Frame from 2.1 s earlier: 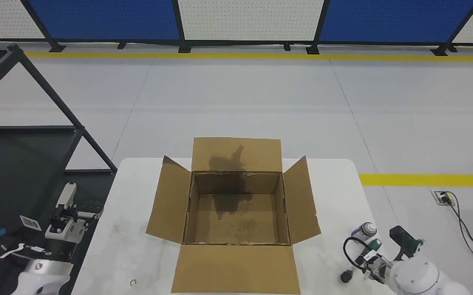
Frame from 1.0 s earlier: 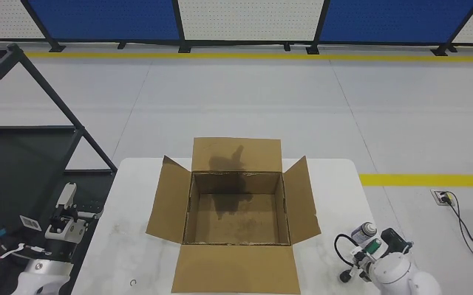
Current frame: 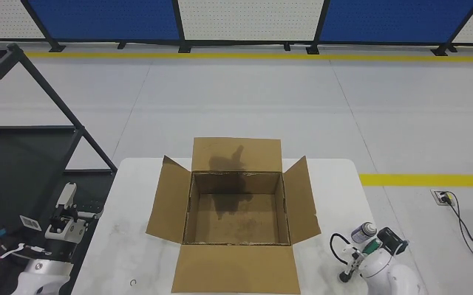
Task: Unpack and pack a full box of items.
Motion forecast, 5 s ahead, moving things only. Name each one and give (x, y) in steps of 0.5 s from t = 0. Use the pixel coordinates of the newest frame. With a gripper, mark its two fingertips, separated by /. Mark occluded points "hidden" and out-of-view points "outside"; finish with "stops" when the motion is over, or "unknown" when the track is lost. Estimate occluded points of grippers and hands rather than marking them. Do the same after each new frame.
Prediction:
green-handled ratchet wrench: (361, 260) (363, 260) (365, 260) (366, 260) (369, 259) (376, 261) (375, 256) (365, 234) (355, 212) (334, 191) (298, 189)
robot's left gripper: (95, 203)/(70, 184) (95, 203)/(70, 184) (95, 203)/(70, 184) (95, 203)/(70, 184) (95, 203)/(70, 184) (95, 203)/(70, 184) (95, 203)/(70, 184) (95, 203)/(70, 184) (95, 204)/(69, 184) (86, 208)/(57, 189) (88, 207)/(60, 189)
robot's right gripper: (356, 257)/(371, 272) (359, 258)/(374, 273) (359, 256)/(372, 271) (364, 258)/(373, 269) (369, 263)/(371, 265) (379, 266)/(380, 268) (377, 255)/(377, 256) (372, 251)/(373, 253) (377, 231)/(378, 231) (321, 184)/(322, 184) (302, 187)/(303, 187)

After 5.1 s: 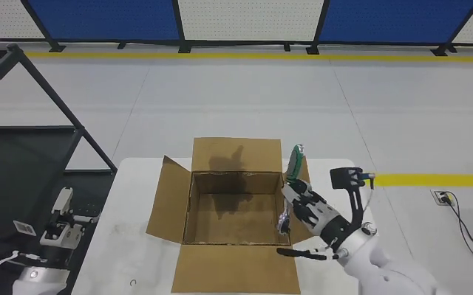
green-handled ratchet wrench: (291, 189) (240, 189) (237, 195) (235, 206) (237, 216) (238, 219) stops
robot's left gripper: (92, 206)/(66, 188) (96, 216)/(75, 197) (96, 216)/(74, 197) (94, 219)/(71, 201) (96, 219)/(75, 201) (97, 221)/(77, 203) (107, 223)/(93, 205) (112, 224)/(100, 206) (118, 223)/(109, 204) (122, 224)/(114, 205) (120, 223)/(110, 204)
robot's right gripper: (286, 186)/(287, 186) (235, 189)/(237, 189) (237, 192)/(238, 192) (227, 200)/(228, 199) (235, 214)/(235, 213) (234, 219)/(241, 212) (223, 230)/(252, 201) (218, 228)/(248, 199) (216, 223)/(255, 188) (275, 184)/(323, 178) (290, 184)/(332, 190)

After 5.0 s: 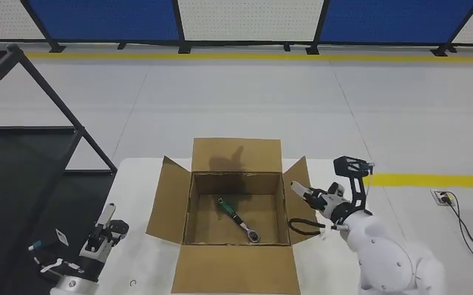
cardboard box side flap: (299, 202) (285, 204) (273, 206) (271, 206) stops
robot's left gripper: (120, 223)/(110, 204) (125, 222)/(119, 201) (134, 216)/(130, 193) (135, 207)/(132, 183) (133, 206)/(130, 182) (132, 202)/(127, 179) (118, 193)/(103, 168) stops
robot's right gripper: (290, 184)/(332, 190) (261, 197)/(296, 190) (225, 204)/(262, 190) (230, 197)/(265, 185) (230, 198)/(264, 190) (254, 175)/(288, 172) (289, 161)/(324, 168) (294, 165)/(330, 176) (295, 179)/(331, 193) (290, 180)/(325, 196) (288, 179)/(320, 195)

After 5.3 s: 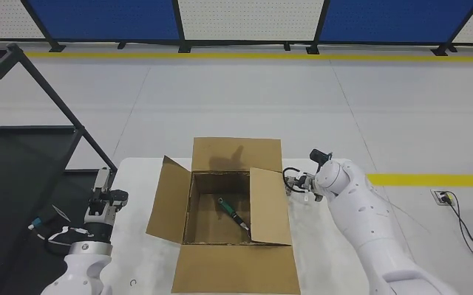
silver cylindrical metal part: (290, 186) (294, 189) (299, 192) (302, 194) (304, 192) (308, 189) (307, 184) (297, 177) (288, 170) (280, 167) (298, 182)
robot's left gripper: (118, 193)/(103, 168) (118, 193)/(103, 168) (118, 193)/(103, 168) (118, 193)/(103, 168) (118, 193)/(103, 168) (118, 193)/(103, 168) (118, 193)/(103, 168) (118, 193)/(103, 168) (118, 193)/(103, 168) (123, 177)/(80, 151) (192, 199)/(170, 158)
robot's right gripper: (288, 179)/(321, 195) (287, 181)/(320, 197) (288, 186)/(318, 201) (295, 191)/(310, 199) (299, 190)/(312, 197) (304, 187)/(314, 193) (308, 177)/(318, 183) (304, 169)/(313, 172) (283, 168)/(294, 169) (274, 164)/(283, 164) (292, 181)/(296, 176)

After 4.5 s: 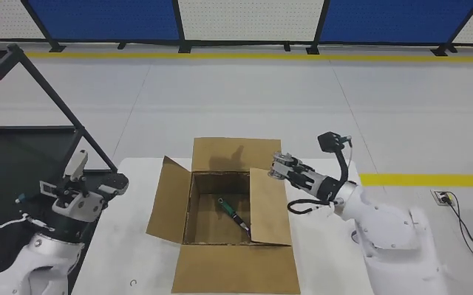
silver cylindrical metal part: (280, 167) (298, 182) (305, 180) (324, 184) (326, 189) (316, 227) (311, 223) (318, 224) (320, 226) (295, 213) (264, 196)
cardboard box side flap: (269, 206) (269, 206) (269, 206) (269, 206) (271, 205) (284, 202) (299, 203) (306, 205) (307, 208) (306, 207) (304, 204)
robot's left gripper: (123, 177)/(80, 151) (192, 199)/(170, 158) (213, 206)/(197, 163) (237, 217)/(254, 187) (254, 208)/(270, 179) (273, 192)/(283, 159) (297, 191)/(309, 156) (287, 166)/(290, 131) (163, 130)/(120, 104) (98, 144)/(25, 124) (96, 145)/(25, 125)
robot's right gripper: (274, 164)/(283, 164) (292, 181)/(296, 176) (301, 180)/(303, 175) (319, 183)/(320, 178) (321, 189)/(323, 183) (312, 231)/(311, 218) (300, 227)/(307, 216) (314, 224)/(324, 218) (313, 225)/(323, 221) (304, 218)/(315, 214) (247, 195)/(259, 188)

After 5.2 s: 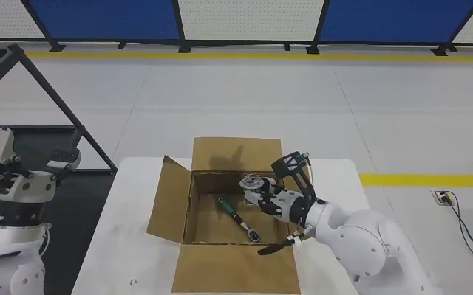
silver cylindrical metal part: (252, 190) (246, 197) (241, 203) (242, 202) (242, 201) (239, 199) stops
robot's right gripper: (246, 192)/(258, 186) (239, 196)/(253, 190) (236, 204)/(249, 199) (237, 201)/(250, 198) (238, 201)/(251, 198) (238, 200)/(252, 197) (232, 202)/(252, 196) (237, 207)/(259, 195) (336, 197)/(337, 197) (376, 226)/(410, 234) (363, 229)/(416, 239)

